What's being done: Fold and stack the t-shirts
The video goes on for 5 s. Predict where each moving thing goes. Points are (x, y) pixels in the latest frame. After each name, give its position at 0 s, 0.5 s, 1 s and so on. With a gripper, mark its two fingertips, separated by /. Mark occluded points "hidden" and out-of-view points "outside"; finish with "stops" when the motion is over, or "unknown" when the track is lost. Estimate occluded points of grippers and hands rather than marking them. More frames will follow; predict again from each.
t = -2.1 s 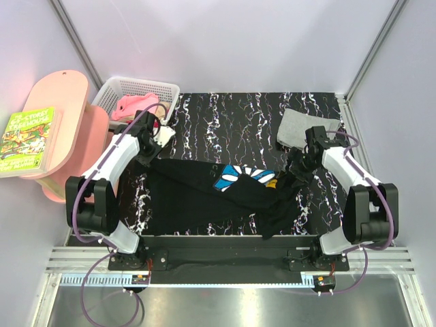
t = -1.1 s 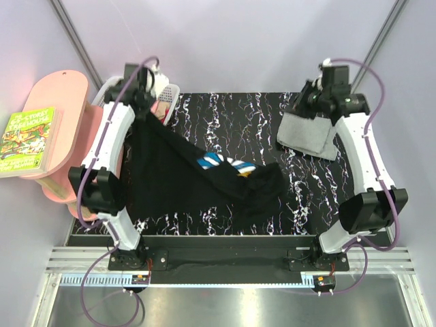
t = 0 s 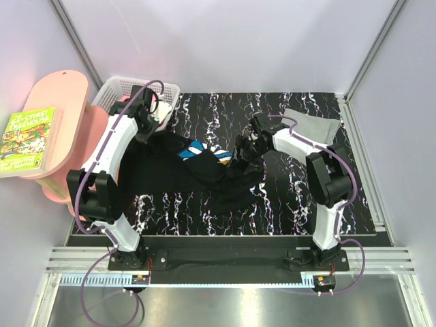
black t-shirt with daisy print: (188, 170) (201, 150) (213, 129) (221, 122) (219, 157) (222, 192) (219, 194) stops
robot's left gripper: (142, 140)/(142, 140) (142, 140)/(142, 140) (138, 103)/(138, 103) (142, 84)/(142, 84) (135, 126)/(135, 126) (135, 160)/(139, 166) (148, 135)/(159, 146) (156, 159)/(165, 168) (155, 169)/(163, 177) (157, 190)/(157, 190) (154, 162)/(165, 170)
robot's right gripper: (229, 166)/(244, 173) (231, 167)/(231, 167) (255, 109)/(255, 109) (276, 87)/(276, 87) (281, 162)/(281, 162) (265, 202)/(284, 216) (272, 183)/(293, 194) (283, 174)/(303, 184) (276, 170)/(287, 177) (277, 168)/(277, 168) (276, 159)/(276, 159)

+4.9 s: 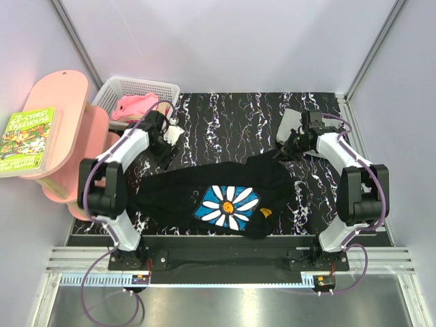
black t-shirt with daisy print: (219, 197) (219, 197) (217, 197) (212, 179) (215, 165) (218, 156) (220, 174) (222, 185) (229, 157) (231, 158) (230, 162)
robot's left gripper: (154, 161)/(165, 169) (150, 172)/(159, 178) (154, 179)/(154, 179) (158, 128)/(158, 128) (161, 151)/(161, 151) (155, 115)/(155, 115) (117, 124)/(117, 124) (120, 141)/(120, 141) (144, 77)/(144, 77) (137, 111)/(137, 111) (146, 187)/(148, 190)
robot's right gripper: (276, 158)/(276, 158) (275, 160)/(275, 160) (275, 160)/(275, 160) (291, 141)/(291, 141) (296, 135)/(296, 135) (298, 107)/(298, 107) (326, 125)/(326, 125) (342, 132)/(342, 132) (323, 78)/(323, 78) (321, 101)/(321, 101) (282, 195)/(297, 209)

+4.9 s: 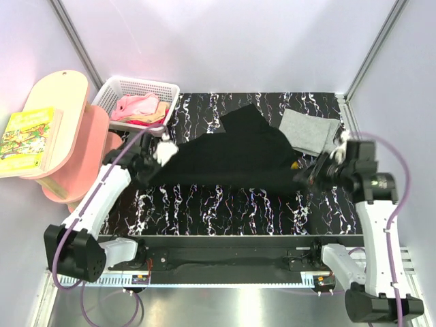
black t-shirt with daisy print: (232, 158) (227, 172) (225, 178) (225, 178) (225, 180) (224, 183) stops
robot's left gripper: (148, 177)/(148, 177) (141, 161)/(151, 171) (155, 165)/(161, 170) (163, 174)/(168, 179) (158, 185)/(162, 189) (153, 194)/(156, 198) (141, 138)/(145, 140) (140, 156)/(143, 157) (157, 162)/(160, 164) (163, 168)/(163, 168) (164, 168)/(164, 168)
robot's right gripper: (294, 177)/(298, 181) (282, 158)/(298, 173) (256, 126)/(271, 138) (241, 151)/(257, 160) (244, 169)/(261, 178) (248, 177)/(266, 186) (244, 100)/(261, 106) (250, 120)/(267, 126) (248, 119)/(263, 126) (247, 120)/(258, 126) (251, 127)/(251, 127)

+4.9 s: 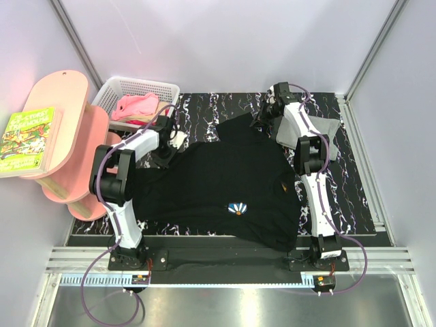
black t-shirt with daisy print: (224, 185) (226, 181) (228, 177) (229, 177) (229, 176) (227, 173) (226, 169) (222, 164) (201, 160) (228, 169) (215, 156)
robot's left gripper: (164, 169)/(164, 169) (150, 124)/(150, 124) (150, 156)/(150, 156) (151, 158)/(151, 158) (151, 157)/(151, 157) (153, 158)/(153, 158) (150, 144)/(150, 144) (133, 142)/(133, 142) (97, 131)/(97, 131) (116, 133)/(116, 133) (121, 110)/(121, 110)
robot's right gripper: (251, 126)/(251, 127) (252, 126)/(252, 126) (253, 123)/(253, 123) (251, 116)/(259, 123) (249, 118)/(252, 121) (247, 125)/(247, 125) (253, 122)/(253, 122) (274, 92)/(274, 92) (322, 117)/(322, 117) (336, 102)/(336, 102) (319, 88)/(319, 88)

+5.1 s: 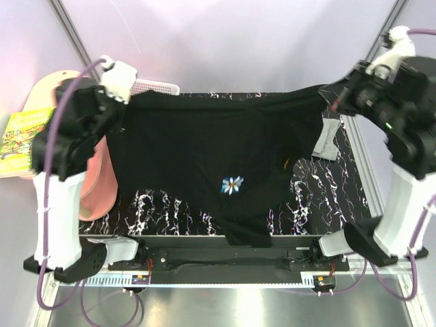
black t-shirt with daisy print: (213, 154) (268, 195) (313, 231) (289, 221) (282, 210) (281, 208) (281, 209) (281, 209) (281, 209) (272, 206) (253, 199)
robot's left gripper: (118, 106)/(118, 106) (41, 179)/(41, 179) (130, 143)/(130, 143) (192, 192)/(193, 197) (221, 215)/(221, 223) (240, 231)/(239, 244) (256, 230)/(253, 255) (261, 240)/(258, 266) (257, 237)/(257, 261) (255, 252)/(255, 252) (202, 207)/(202, 207)
robot's right gripper: (324, 89)/(324, 89) (418, 203)/(418, 203) (348, 106)/(348, 106) (297, 93)/(297, 93) (282, 93)/(282, 93) (283, 99)/(283, 99) (283, 103)/(283, 103) stops

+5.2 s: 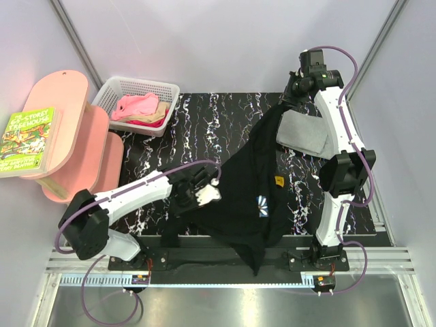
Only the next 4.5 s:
black t-shirt with daisy print: (244, 196) (235, 198) stops
robot's left gripper: (181, 215)/(181, 215) (158, 178)/(167, 195) (226, 203)/(228, 221) (229, 219)/(231, 236) (233, 226)/(234, 232) (233, 227)/(233, 227) (230, 219)/(230, 221) (230, 222)/(230, 222) (229, 221)/(230, 228) (229, 227)/(229, 228)
robot's right gripper: (282, 103)/(282, 103) (279, 104)/(279, 104) (278, 107)/(278, 107) (277, 111)/(277, 111) stops

